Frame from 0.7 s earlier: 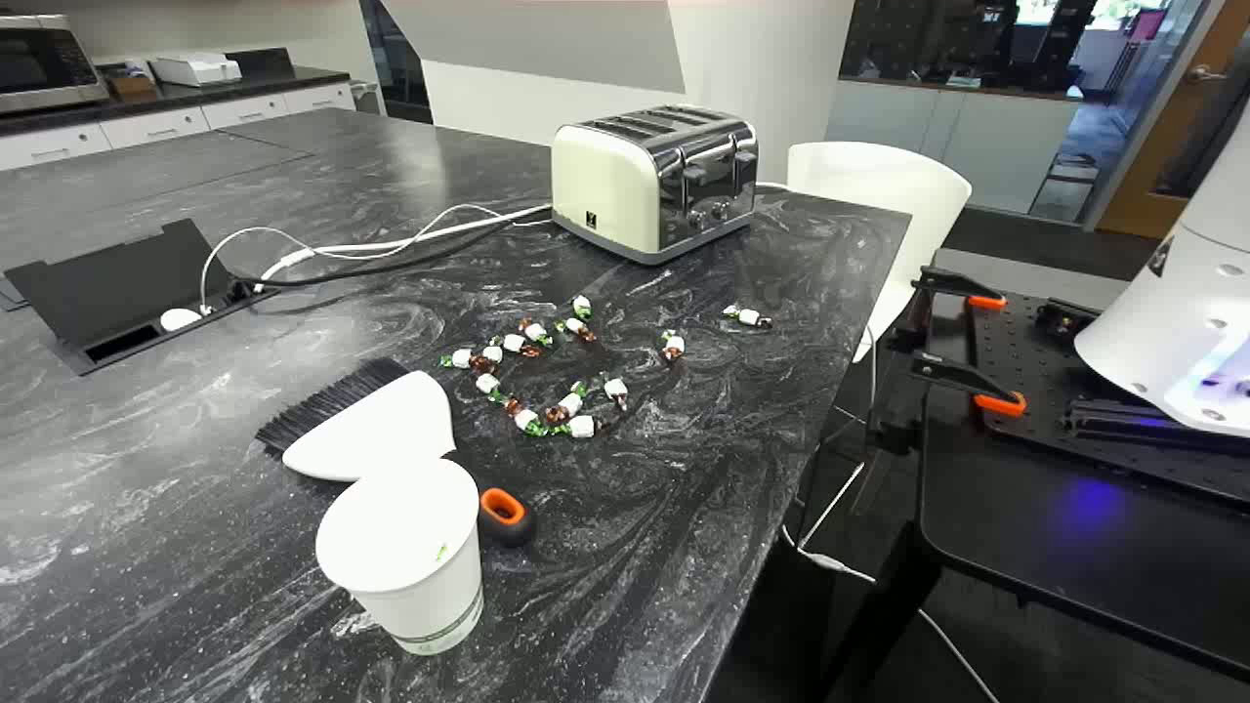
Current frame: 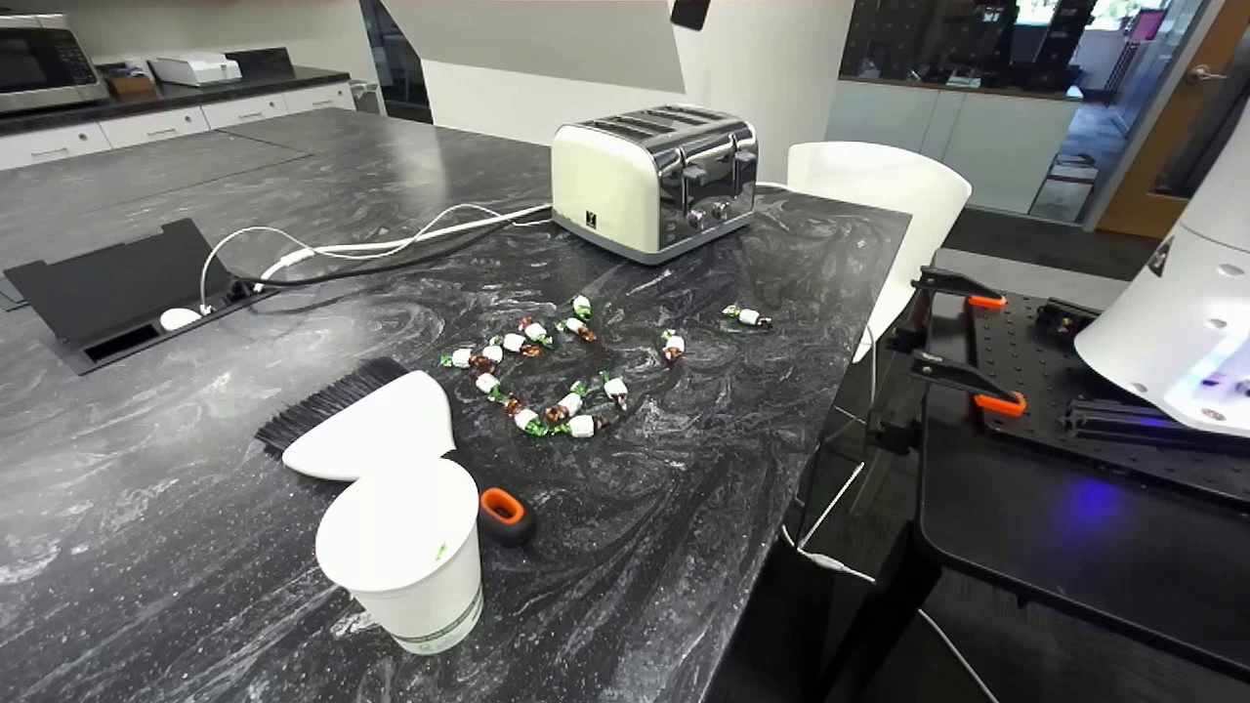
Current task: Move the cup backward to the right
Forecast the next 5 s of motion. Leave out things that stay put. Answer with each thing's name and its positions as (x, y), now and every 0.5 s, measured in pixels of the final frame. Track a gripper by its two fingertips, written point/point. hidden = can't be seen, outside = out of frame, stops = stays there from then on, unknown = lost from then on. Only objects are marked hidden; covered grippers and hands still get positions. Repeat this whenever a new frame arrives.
white paper cup: (402, 553) (402, 553) (402, 553) (402, 553) (402, 553) (402, 553) (383, 485) (355, 383) (326, 281) (370, 195) (422, 181)
gripper: (677, 29)/(661, 2) (572, 199)/(528, 249) (510, 305)/(452, 379) (490, 370)/(423, 453) (497, 397)/(431, 485) (494, 411)/(438, 491) (491, 460)/(473, 490) (472, 487)/(470, 491) (396, 290)/(392, 293) (411, 135)/(408, 136) (471, 164)/(468, 164)

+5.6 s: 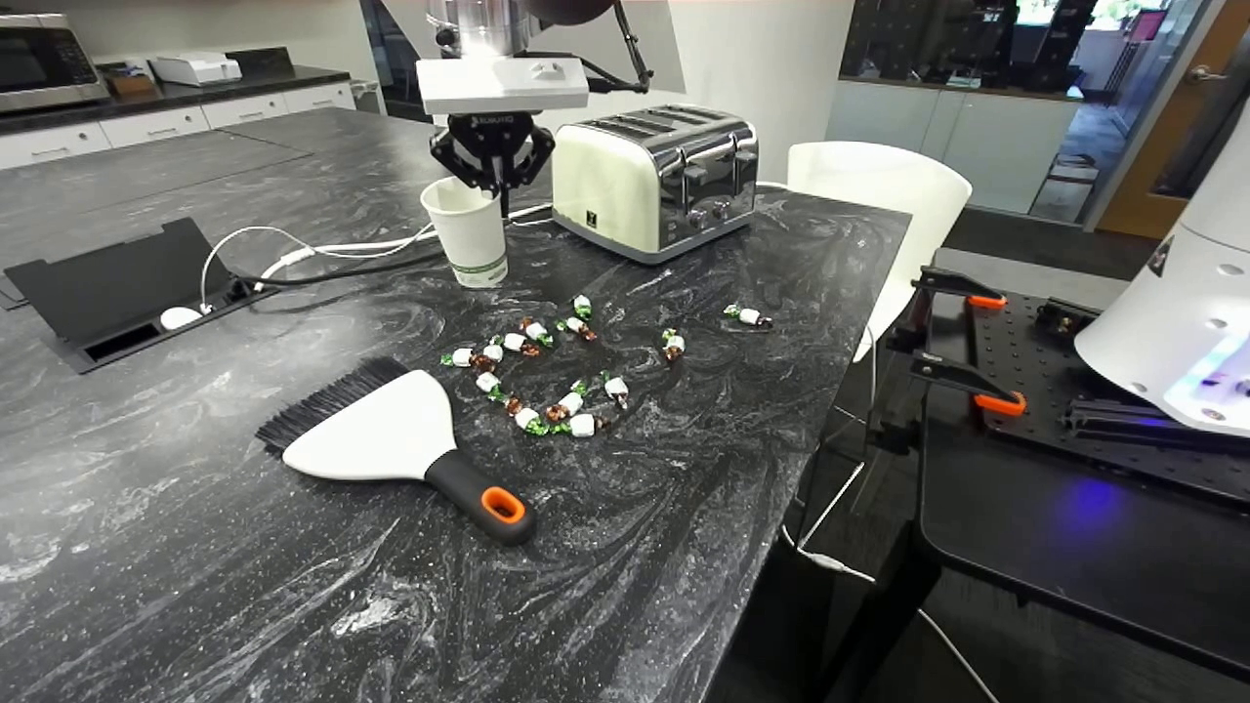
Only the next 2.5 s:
white paper cup: (467, 232) (470, 261) (459, 273) stops
gripper: (503, 214)/(500, 214) (506, 244)/(503, 244) (495, 259)/(492, 259) (502, 262)/(481, 262) (478, 221)/(408, 215) (503, 126)/(415, 114)

